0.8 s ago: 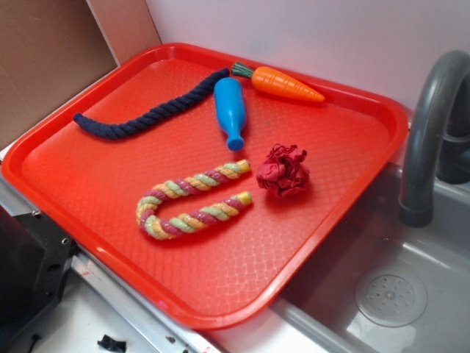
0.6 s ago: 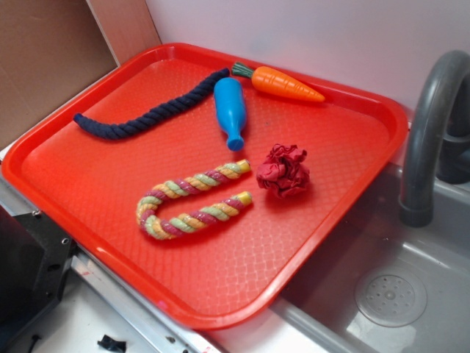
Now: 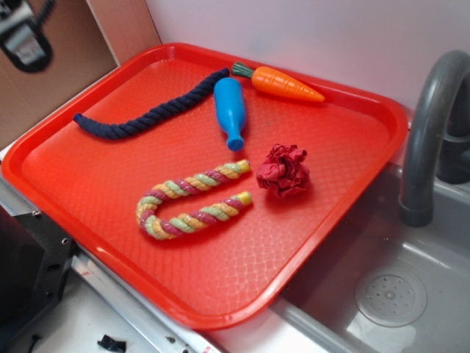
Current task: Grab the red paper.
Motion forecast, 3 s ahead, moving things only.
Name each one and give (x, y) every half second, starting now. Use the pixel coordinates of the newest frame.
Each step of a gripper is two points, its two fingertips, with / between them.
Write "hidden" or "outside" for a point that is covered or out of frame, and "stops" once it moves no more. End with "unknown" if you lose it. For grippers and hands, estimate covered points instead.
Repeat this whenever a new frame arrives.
crumpled red paper: (283, 171) (283, 171) (283, 171) (283, 171) (296, 170) (295, 168) (253, 129)
robot's right gripper: (30, 21)/(48, 48) (157, 41)/(153, 91) (245, 65)/(227, 117) (289, 118)/(264, 159) (312, 158)/(284, 196) (320, 167)/(299, 200) (269, 134)/(267, 162)

